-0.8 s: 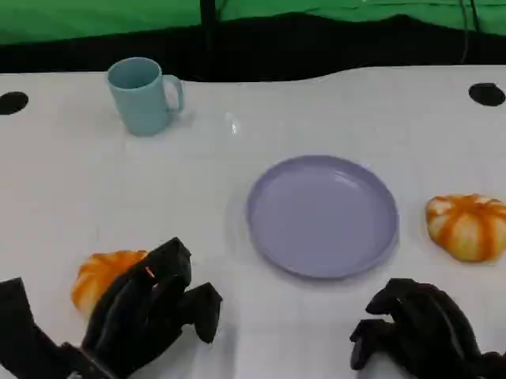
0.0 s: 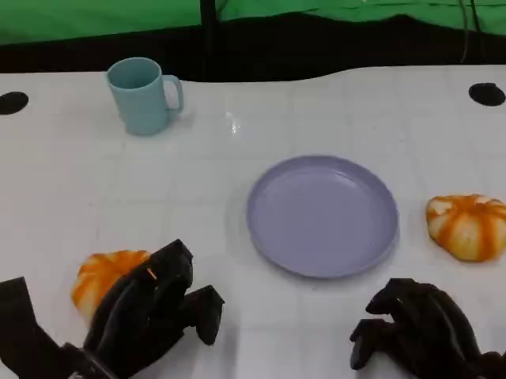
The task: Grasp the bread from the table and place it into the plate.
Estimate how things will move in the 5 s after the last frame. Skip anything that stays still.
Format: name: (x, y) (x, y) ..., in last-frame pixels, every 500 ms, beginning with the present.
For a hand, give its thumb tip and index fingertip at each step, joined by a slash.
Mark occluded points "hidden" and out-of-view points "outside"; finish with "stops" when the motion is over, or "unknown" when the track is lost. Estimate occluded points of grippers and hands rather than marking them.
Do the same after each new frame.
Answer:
orange striped round bread: (115, 286) (119, 289) (124, 292) (126, 292) (126, 291) (128, 287) (130, 281) (140, 266) (161, 239) (182, 212) (228, 186)
left black robot hand: (209, 342)/(188, 284) (201, 321)/(199, 260) (194, 300)/(211, 235) (177, 281)/(196, 231) (154, 262)/(163, 242) (143, 253)/(146, 248) (141, 252)/(140, 252) (147, 242)/(141, 247) (166, 218)/(154, 231) (185, 194)/(167, 214) (231, 168)/(208, 190)

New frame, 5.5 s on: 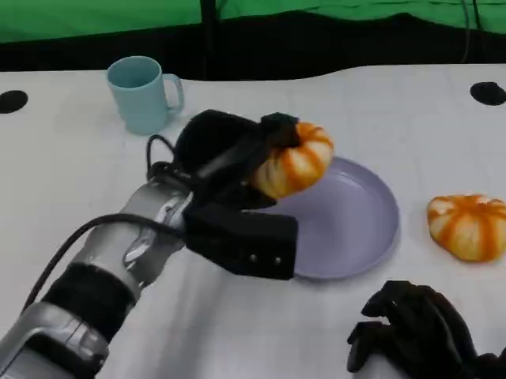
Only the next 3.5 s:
orange striped round bread: (291, 159) (329, 182) (321, 199) (317, 216) (313, 233) stops
left black robot hand: (295, 141)/(267, 162) (336, 160)/(310, 175) (327, 168)/(315, 169) (325, 162)/(310, 167) (324, 153)/(302, 165) (297, 205)/(273, 198) (262, 271)/(239, 240) (235, 324)/(212, 273)

